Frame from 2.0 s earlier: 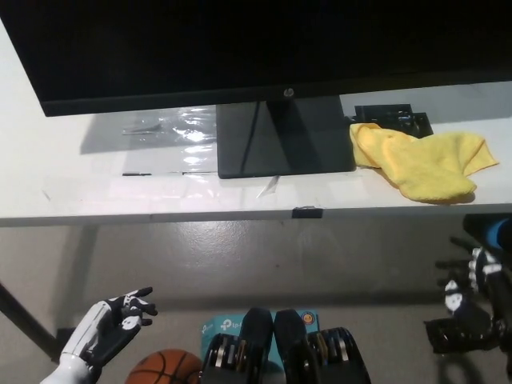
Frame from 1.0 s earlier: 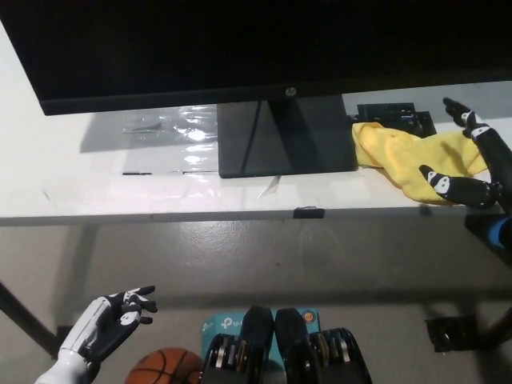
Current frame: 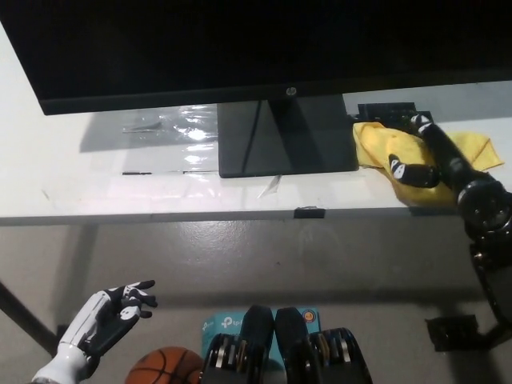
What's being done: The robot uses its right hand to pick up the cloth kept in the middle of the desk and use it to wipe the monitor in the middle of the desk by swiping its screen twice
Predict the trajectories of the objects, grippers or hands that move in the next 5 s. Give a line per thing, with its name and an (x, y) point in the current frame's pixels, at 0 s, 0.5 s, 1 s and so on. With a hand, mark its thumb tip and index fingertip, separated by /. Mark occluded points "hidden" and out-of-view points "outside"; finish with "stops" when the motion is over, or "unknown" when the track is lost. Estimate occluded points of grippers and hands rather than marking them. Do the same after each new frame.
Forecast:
yellow cloth: (426, 162) (430, 162) (432, 170) (435, 177) (439, 177) (452, 148) (476, 79) (478, 45) (448, 41) (381, 18) (263, 16)
black HP monitor: (260, 61) (260, 61) (260, 61) (260, 61) (260, 61) (260, 61) (260, 61) (257, 61) (250, 61) (243, 60) (242, 58)
left hand: (151, 314)/(154, 282) (151, 310)/(154, 277) (151, 309)/(153, 277) (150, 315)/(152, 282) (149, 324)/(150, 292) (149, 328)/(149, 295) (149, 332)/(149, 297) (149, 334)/(150, 299) (150, 335)/(150, 299) (150, 333)/(150, 299) (157, 333)/(157, 301)
right hand: (391, 156)/(411, 120) (407, 160)/(411, 137) (407, 154)/(407, 141) (412, 155)/(412, 146) (431, 155)/(435, 146) (462, 120)/(464, 110) (496, 42)/(500, 36) (491, 1)/(494, 0) (440, 3)/(448, 0) (368, 1)/(376, 0) (245, 0)/(250, 0)

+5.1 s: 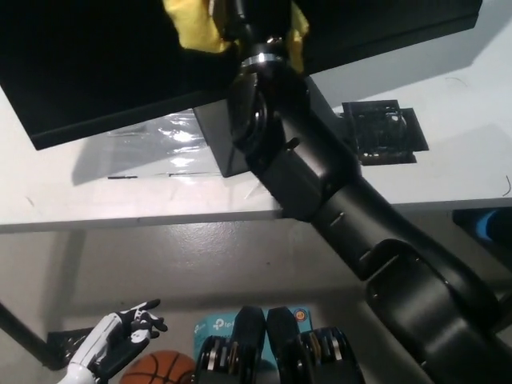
yellow cloth: (238, 18) (261, 12) (331, 11) (395, 16) (375, 18) (324, 19) (246, 14) (114, 42) (165, 39) (290, 102) (382, 138)
black HP monitor: (242, 58) (252, 56) (254, 56) (252, 57) (249, 57) (241, 56) (234, 53) (256, 54) (253, 54) (251, 54) (248, 54)
left hand: (158, 334)/(159, 302) (159, 335)/(161, 304) (159, 338)/(162, 308) (158, 342)/(162, 312) (160, 341)/(165, 313) (163, 341)/(168, 313) (166, 340)/(170, 309) (173, 344)/(175, 310) (173, 344)/(177, 313) (166, 347)/(168, 316) (159, 349)/(164, 320)
right hand: (218, 0)/(222, 0) (238, 0)/(243, 0) (311, 0)/(317, 0) (382, 0)/(388, 0) (361, 0)/(367, 0) (308, 0)/(313, 0) (230, 0)/(233, 0) (98, 10)/(93, 0) (151, 8)/(145, 0) (283, 71)/(277, 47) (373, 113)/(364, 91)

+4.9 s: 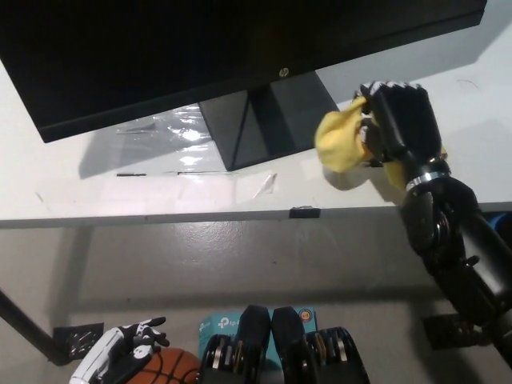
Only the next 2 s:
yellow cloth: (376, 141) (406, 126) (396, 142) (399, 147) (400, 150)
left hand: (160, 349)/(165, 319) (157, 351)/(161, 322) (154, 351)/(155, 319) (152, 349)/(154, 316) (151, 347)/(153, 315)
right hand: (366, 117)/(358, 94) (398, 98)/(388, 82) (370, 122)/(367, 72) (373, 167)/(369, 99) (390, 211)/(388, 135)

